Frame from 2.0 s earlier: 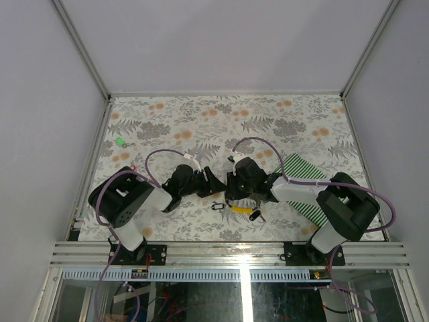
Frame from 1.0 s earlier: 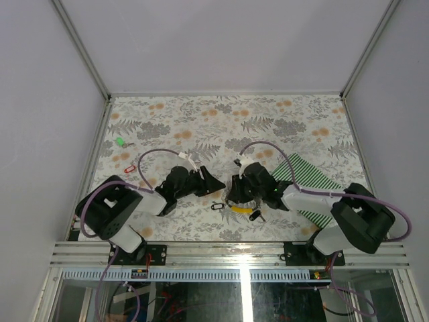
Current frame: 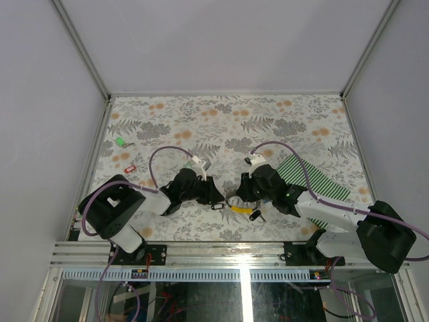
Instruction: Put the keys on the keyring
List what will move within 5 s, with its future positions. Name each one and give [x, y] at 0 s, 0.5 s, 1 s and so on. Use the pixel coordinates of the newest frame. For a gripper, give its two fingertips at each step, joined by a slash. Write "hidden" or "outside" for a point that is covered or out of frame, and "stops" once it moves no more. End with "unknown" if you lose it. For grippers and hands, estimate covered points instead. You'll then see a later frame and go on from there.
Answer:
large metal keyring with yellow sleeve: [242, 202] [242, 202] [242, 201] [243, 200] [242, 198] [231, 198] [229, 202] [229, 205] stops
robot's left gripper: [221, 196]/[224, 197] [223, 197]/[225, 197] [224, 195]/[224, 195] [226, 190]/[226, 190] [228, 189]/[228, 189] [230, 191]/[230, 191] [228, 196]/[228, 196] [229, 196]/[229, 196] [228, 198]/[228, 198] [228, 199]/[228, 199] [229, 191]/[229, 194]
robot's right gripper: [238, 193]/[242, 191] [238, 193]/[242, 192] [238, 194]/[242, 192] [242, 190]/[246, 188] [244, 190]/[252, 183] [236, 200]/[239, 189] [234, 202]/[235, 192] [232, 201]/[233, 192] [231, 200]/[231, 194] [229, 199]/[230, 195] [229, 196]/[229, 196]

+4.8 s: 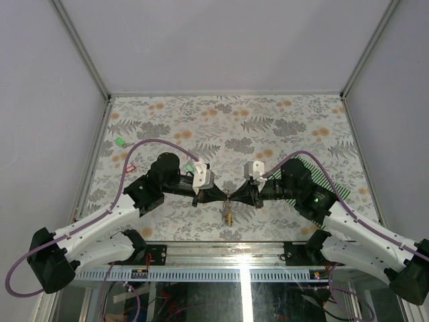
large metal keyring with yellow sleeve: [229, 208] [232, 205] [232, 197] [228, 195] [225, 194] [226, 193] [228, 192] [231, 195] stops
robot's left gripper: [228, 199]/[228, 199] [225, 181]/[227, 187] [221, 182]/[222, 189] [219, 177]/[220, 184] [217, 176]/[218, 182] [216, 174]/[217, 181] [223, 173]/[223, 180] [228, 174]/[228, 181] [230, 178]/[230, 186] [232, 181]/[232, 187] [233, 181]/[233, 186]
robot's right gripper: [229, 198]/[229, 198] [233, 195]/[233, 195] [234, 186]/[234, 186] [230, 178]/[230, 178] [229, 180]/[229, 180] [227, 179]/[227, 179] [229, 178]/[229, 178] [232, 182]/[232, 182] stops

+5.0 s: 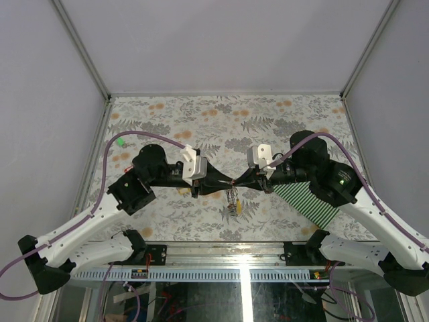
large metal keyring with yellow sleeve: [234, 197] [233, 197] [231, 198] [228, 199] [226, 200] [226, 199] [227, 199] [230, 197] [234, 194] stops
robot's left gripper: [233, 182]/[233, 186] [233, 185]/[233, 185] [229, 189]/[229, 189] [225, 185]/[225, 185] [225, 186]/[225, 186] [226, 186]/[226, 186] [226, 186]/[226, 186] [224, 180]/[225, 188] [227, 177]/[228, 185] [232, 177]/[233, 185] [234, 179]/[235, 187]
robot's right gripper: [233, 183]/[233, 183] [233, 183]/[233, 183] [239, 188]/[239, 177] [235, 184]/[236, 175] [230, 186]/[230, 178] [229, 186]/[228, 180] [227, 185]/[227, 184] [230, 183]/[230, 183] [236, 181]/[236, 181] stops

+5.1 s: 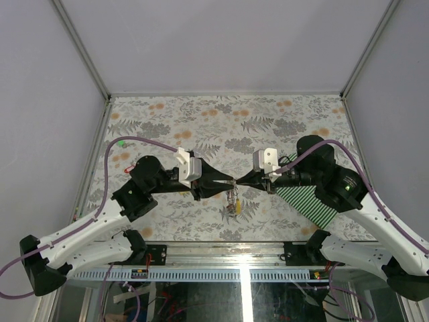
large metal keyring with yellow sleeve: [234, 197] [231, 199] [228, 201] [228, 200] [228, 199] [227, 198] [227, 198] [233, 198] [241, 198] [248, 191] [243, 195]
robot's left gripper: [234, 180]/[235, 186] [234, 182]/[234, 183] [228, 186]/[228, 186] [226, 186]/[226, 186] [227, 186]/[227, 186] [228, 187]/[228, 187] [227, 186]/[227, 187] [219, 174]/[221, 186] [206, 163]/[212, 169] [201, 167]/[215, 170] [176, 183]/[189, 179]
robot's right gripper: [237, 182]/[237, 182] [236, 181]/[236, 180] [236, 184]/[237, 174] [232, 186]/[232, 175] [230, 188]/[230, 179] [229, 187]/[228, 181] [228, 184]/[228, 184] [241, 180]/[241, 180] [253, 184]/[253, 184] [250, 180]/[250, 180] [248, 185]/[248, 185]

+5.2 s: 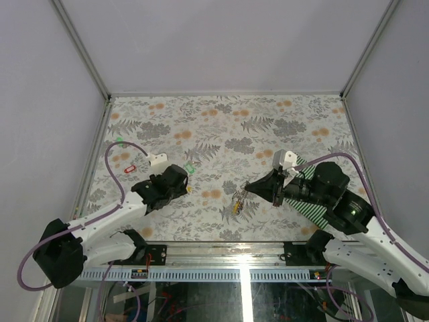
large metal keyring with yellow sleeve: [240, 198] [239, 202] [238, 205] [239, 206] [238, 205] [236, 205] [235, 202] [234, 195] [231, 192] [226, 193] [223, 191]
key with yellow tag: [184, 191] [184, 191] [184, 191] [184, 191] [187, 189] [192, 177] [206, 162] [219, 158] [221, 168] [217, 175] [217, 175]
robot's left gripper: [171, 190]/[181, 186] [174, 190]/[181, 187] [176, 190]/[180, 188] [177, 190]/[180, 189] [179, 189]/[179, 189] [188, 169]/[188, 169] [202, 152]/[202, 152] [222, 149]/[222, 149] [218, 165]/[218, 165] stops
robot's right gripper: [245, 187]/[245, 187] [243, 189]/[243, 189] [242, 190]/[242, 190] [241, 192]/[241, 192] [241, 192]/[241, 192] [238, 190]/[238, 190] [237, 188]/[237, 188] [239, 177]/[239, 177] [232, 178]/[232, 178] [228, 177]/[228, 177] [227, 172]/[227, 172]

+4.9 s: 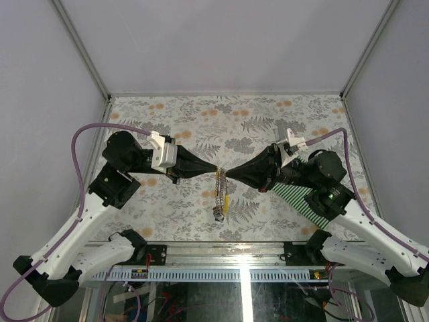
large metal keyring with yellow sleeve: [222, 193] [225, 187] [221, 188] [223, 185] [224, 182] [223, 182] [224, 181] [229, 180] [228, 181] [230, 179] [231, 178]
robot's right gripper: [227, 172]/[227, 172] [225, 170]/[225, 170] [225, 168]/[225, 168] [226, 166]/[226, 166] [227, 164]/[227, 164] [228, 162]/[228, 162] [228, 160]/[228, 160] [229, 161]/[229, 161] [233, 160]/[233, 160] [234, 160]/[234, 160] [235, 157]/[235, 157]

